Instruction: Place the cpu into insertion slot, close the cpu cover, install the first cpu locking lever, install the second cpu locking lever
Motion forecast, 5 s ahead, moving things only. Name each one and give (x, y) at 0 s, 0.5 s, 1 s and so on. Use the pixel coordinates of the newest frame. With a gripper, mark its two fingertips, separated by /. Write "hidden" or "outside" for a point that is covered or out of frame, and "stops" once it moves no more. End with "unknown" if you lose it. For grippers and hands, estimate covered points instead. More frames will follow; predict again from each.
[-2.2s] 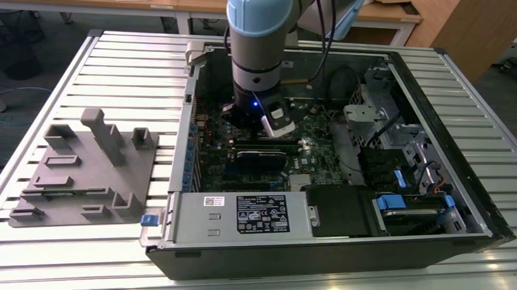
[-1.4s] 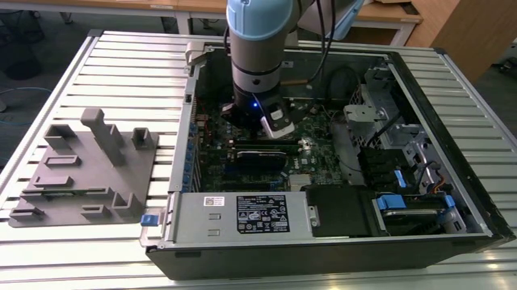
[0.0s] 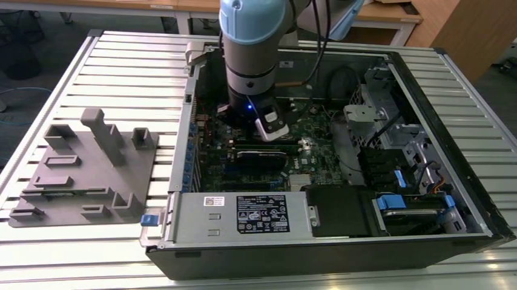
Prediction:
gripper: (251, 140)/(251, 140) (250, 140)/(250, 140) (250, 141)/(249, 141) (249, 141)/(249, 141) (249, 140)/(249, 140) (250, 137)/(249, 137) (251, 137)/(251, 137) (257, 136)/(257, 136) (262, 134)/(262, 134) (264, 130)/(264, 130) (266, 130)/(265, 130)

